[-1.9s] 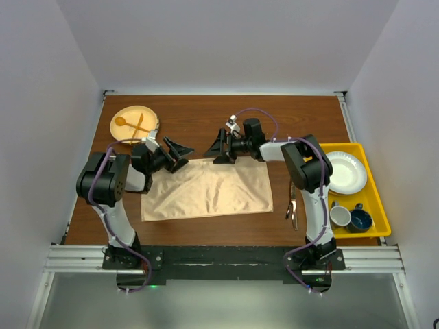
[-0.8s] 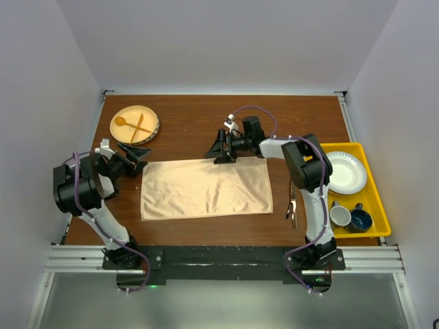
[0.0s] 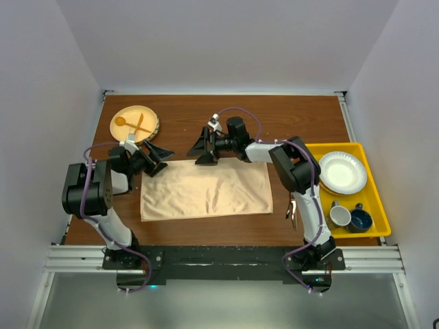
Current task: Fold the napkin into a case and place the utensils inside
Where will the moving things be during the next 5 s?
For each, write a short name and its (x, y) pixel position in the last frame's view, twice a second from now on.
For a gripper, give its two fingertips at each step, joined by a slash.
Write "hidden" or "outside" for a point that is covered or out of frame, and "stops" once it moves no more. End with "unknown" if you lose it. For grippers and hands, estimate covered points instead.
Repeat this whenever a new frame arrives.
robot's left gripper: (166, 163)/(173, 152) (165, 163)/(173, 153) (165, 162)/(174, 152) (165, 162)/(174, 152) (167, 155)/(176, 146) (206, 147)/(216, 142) (222, 157)/(231, 148) (215, 154)/(222, 143) (199, 153)/(204, 142) (175, 151)/(180, 140) (162, 151)/(166, 140)
robot's right gripper: (188, 155)/(195, 163) (199, 154)/(206, 163) (219, 151)/(226, 159) (239, 152)/(245, 160) (239, 150)/(246, 159) (235, 147)/(245, 153) (240, 155)/(251, 160) stops

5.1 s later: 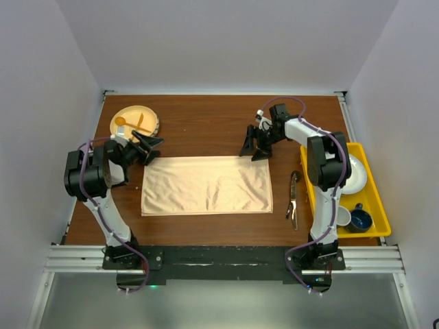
peach cloth napkin: (207, 186) (207, 185) (207, 185) (209, 185) (215, 182) (213, 178) (213, 178) (214, 178) (214, 178) (215, 178) (228, 188)
robot's left gripper: (159, 151)/(163, 140) (152, 137)/(162, 130) (159, 154)/(175, 166) (162, 180)/(173, 196) (175, 151)/(184, 167) (161, 125)/(173, 136) (161, 134)/(166, 138) (163, 141)/(168, 144) (167, 143)/(167, 143) (177, 141)/(177, 141) (217, 169)/(217, 169)
robot's right gripper: (241, 156)/(253, 160) (237, 152)/(249, 157) (242, 145)/(249, 143) (252, 160)/(258, 155) (262, 185)/(268, 181) (257, 180)/(267, 173) (258, 179)/(268, 173) (257, 178)/(267, 172) (257, 178)/(267, 173) (256, 177)/(267, 172) (262, 173)/(273, 170)

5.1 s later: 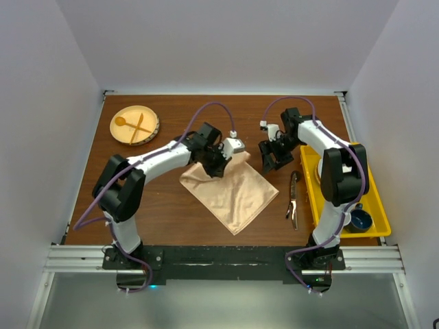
peach cloth napkin: (230, 190) (231, 191) (231, 192) (232, 191) (224, 178) stops
robot's left gripper: (222, 175)/(222, 175) (230, 185)/(235, 195) (197, 161)/(205, 168) (202, 169)/(202, 169) (198, 138)/(202, 145) (203, 135)/(207, 142) (207, 147)/(211, 154) (206, 153)/(210, 160) (208, 161)/(209, 164) (203, 171)/(203, 175) (194, 172)/(190, 185)
robot's right gripper: (263, 173)/(274, 169) (265, 174)/(277, 170) (264, 178)/(275, 174) (262, 180)/(271, 178) (250, 177)/(258, 177) (245, 166)/(251, 166) (247, 171)/(252, 171) stops

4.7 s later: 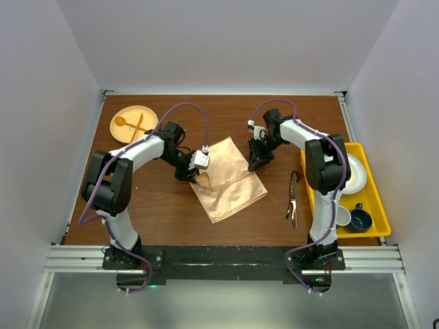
peach cloth napkin: (224, 179) (224, 179) (224, 179) (224, 179) (224, 177) (224, 177) (224, 178) (225, 178) (226, 179) (228, 179) (217, 170)
robot's left gripper: (199, 174)/(197, 182) (198, 167)/(197, 179) (213, 173)/(215, 185) (217, 183)/(217, 194) (216, 185)/(217, 189) (217, 182)/(217, 186) (217, 186)/(217, 186) (227, 187)/(227, 187) (229, 198)/(229, 198) (224, 200)/(224, 200) (206, 187)/(206, 187)
robot's right gripper: (249, 170)/(251, 170) (246, 170)/(251, 170) (246, 170)/(249, 170) (246, 170)/(249, 170) (247, 172)/(254, 172) (256, 171)/(263, 171) (259, 178)/(266, 178) (262, 184)/(264, 184) (260, 187)/(269, 186) (256, 187)/(267, 189) (246, 176)/(255, 180)

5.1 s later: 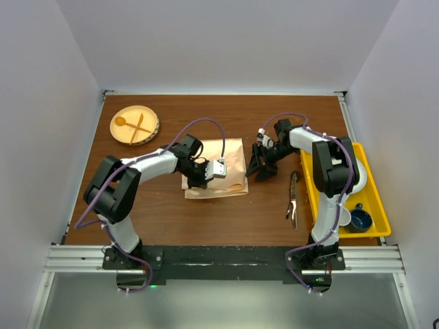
robot's left gripper: (206, 187)/(206, 187) (214, 184)/(214, 184) (215, 191)/(215, 191) (212, 192)/(212, 198) (216, 168)/(222, 186) (213, 182)/(221, 185) (207, 184)/(216, 182) (206, 184)/(215, 181) (206, 184)/(215, 181) (206, 184)/(215, 181) (211, 159)/(219, 160)
robot's right gripper: (246, 175)/(255, 180) (247, 174)/(254, 178) (248, 172)/(254, 175) (249, 172)/(254, 174) (233, 170)/(240, 172) (228, 187)/(236, 192) (230, 188)/(237, 195) (229, 186)/(235, 193) (223, 197)/(229, 204) (226, 187)/(232, 193) (222, 148)/(229, 154)

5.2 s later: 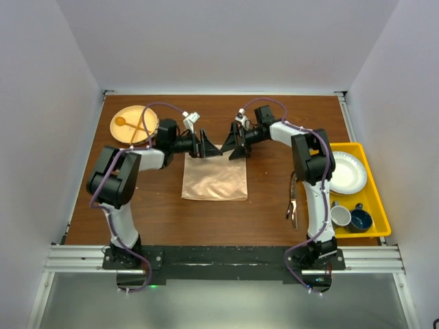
robot's left gripper: (213, 153)/(222, 153) (207, 151)/(215, 147) (215, 141)/(223, 138) (212, 146)/(221, 138) (200, 143)/(208, 134) (194, 144)/(201, 135) (206, 154)/(214, 148) (203, 164)/(212, 156) stops
robot's right gripper: (220, 152)/(229, 158) (219, 143)/(227, 147) (224, 143)/(229, 145) (229, 146)/(233, 148) (230, 147)/(233, 147) (225, 144)/(233, 145) (219, 148)/(230, 155) (223, 176)/(234, 185) (224, 178)/(234, 186) (216, 182)/(225, 190) (224, 189)/(231, 196)

